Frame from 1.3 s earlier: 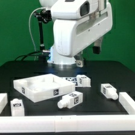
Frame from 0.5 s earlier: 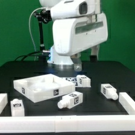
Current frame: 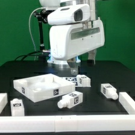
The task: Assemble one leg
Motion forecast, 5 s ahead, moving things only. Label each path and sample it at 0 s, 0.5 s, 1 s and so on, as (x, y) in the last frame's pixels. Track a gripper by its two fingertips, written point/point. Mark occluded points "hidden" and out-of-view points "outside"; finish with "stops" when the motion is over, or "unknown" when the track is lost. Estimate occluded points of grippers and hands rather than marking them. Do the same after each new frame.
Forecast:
white table leg with tags: (71, 100) (71, 100) (71, 100) (71, 100) (72, 100) (72, 101) (73, 101) stops
gripper: (77, 73)/(90, 67) (72, 74)/(91, 69) (72, 74)/(94, 69) (71, 74)/(94, 72) (64, 87)/(86, 88) (63, 97)/(84, 98) (72, 97)/(75, 97) (73, 91)/(73, 91) (63, 92)/(72, 92) (66, 100)/(86, 102) (67, 100)/(85, 102)

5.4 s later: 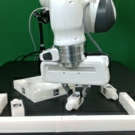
white table leg with tags: (75, 101) (83, 89) (88, 81) (94, 72) (99, 73) (102, 77) (103, 81) stops
gripper: (72, 96)/(81, 97) (80, 83)/(89, 83) (86, 78)/(94, 78) (94, 66)/(101, 66) (97, 69)/(105, 69) (101, 77)/(108, 77) (99, 77)/(111, 78) (97, 71)/(116, 70) (109, 75)/(129, 73) (103, 84)/(122, 83) (97, 94)/(116, 92)

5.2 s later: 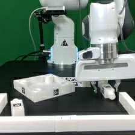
white table leg with tags: (108, 91) (115, 85) (117, 84) (117, 85) stops
gripper: (99, 93)/(115, 92) (115, 86)/(123, 85) (114, 87)/(122, 86) (114, 88)/(124, 87) (107, 71)/(125, 69) (72, 70)/(90, 67) (66, 73)/(85, 71) (66, 75)/(83, 72) (64, 73)/(81, 71) (67, 74)/(84, 71) (67, 74)/(83, 71)

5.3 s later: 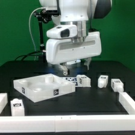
gripper: (68, 74)/(83, 71) (69, 75)/(83, 71) (70, 76)/(86, 73) (71, 77)/(86, 73) (71, 77)/(86, 73) (67, 60)/(85, 57) (35, 61)/(54, 56) (29, 70)/(48, 64) (10, 86)/(29, 80) (11, 95)/(29, 90) (16, 94)/(24, 92)

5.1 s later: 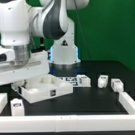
white square tabletop: (42, 88) (63, 88) (83, 96) (93, 100) (101, 104) (102, 105) stops
gripper: (18, 93)/(22, 92) (36, 87)/(38, 87) (55, 93)/(57, 93) (57, 96)/(59, 96) (69, 106)/(71, 106) (69, 107)/(71, 107) (64, 99)/(79, 98) (72, 76)/(94, 74) (75, 73)/(96, 71) (76, 65)/(95, 65) (75, 68)/(93, 67)

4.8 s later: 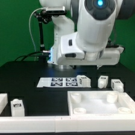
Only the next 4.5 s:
white table leg with tags: (84, 81) (84, 81) (84, 81) (84, 81) (84, 80) (86, 72) (92, 62) (98, 59) (107, 55) (117, 61)
gripper: (76, 68)/(94, 68) (75, 69)/(93, 67) (76, 76)/(93, 75) (76, 79)/(92, 78) (78, 80)/(89, 80) (81, 72)/(88, 72) (89, 60)/(97, 59) (97, 54)/(106, 54) (102, 52)/(111, 52) (110, 58)/(120, 57)

